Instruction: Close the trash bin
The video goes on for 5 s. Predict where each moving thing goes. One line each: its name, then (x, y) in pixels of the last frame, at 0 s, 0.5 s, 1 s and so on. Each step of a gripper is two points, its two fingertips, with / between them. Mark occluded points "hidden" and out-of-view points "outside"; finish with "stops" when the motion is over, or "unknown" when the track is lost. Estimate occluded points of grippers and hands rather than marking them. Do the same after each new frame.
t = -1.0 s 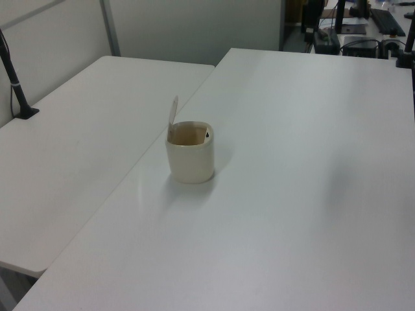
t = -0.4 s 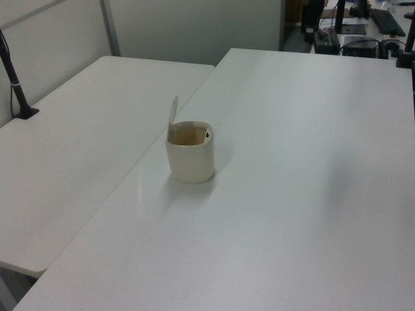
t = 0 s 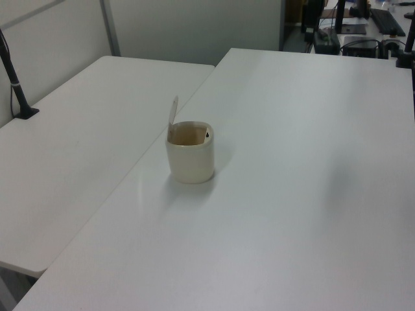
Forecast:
gripper: (313, 32)/(308, 42) (313, 32)/(308, 42) (313, 32)/(308, 42) (317, 30)/(313, 41) (309, 33)/(305, 39) (262, 48)/(262, 48) (216, 63)/(215, 63) (180, 75)/(179, 75) (167, 85)/(166, 85) (164, 99)/(163, 98) (165, 98)/(165, 98)

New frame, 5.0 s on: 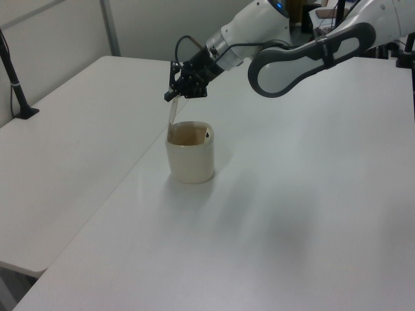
cream trash bin lid: (172, 118) (176, 120) (180, 124) (185, 129) (188, 132) stops
gripper: (166, 98)/(166, 98) (176, 101)/(176, 101) (185, 106)/(185, 106) (198, 116)/(198, 116) (204, 123)/(204, 123) (207, 129)/(206, 129) (206, 129)/(206, 129) (238, 102)/(238, 102) (303, 54)/(303, 54) (313, 40)/(313, 40) (318, 36)/(313, 43)

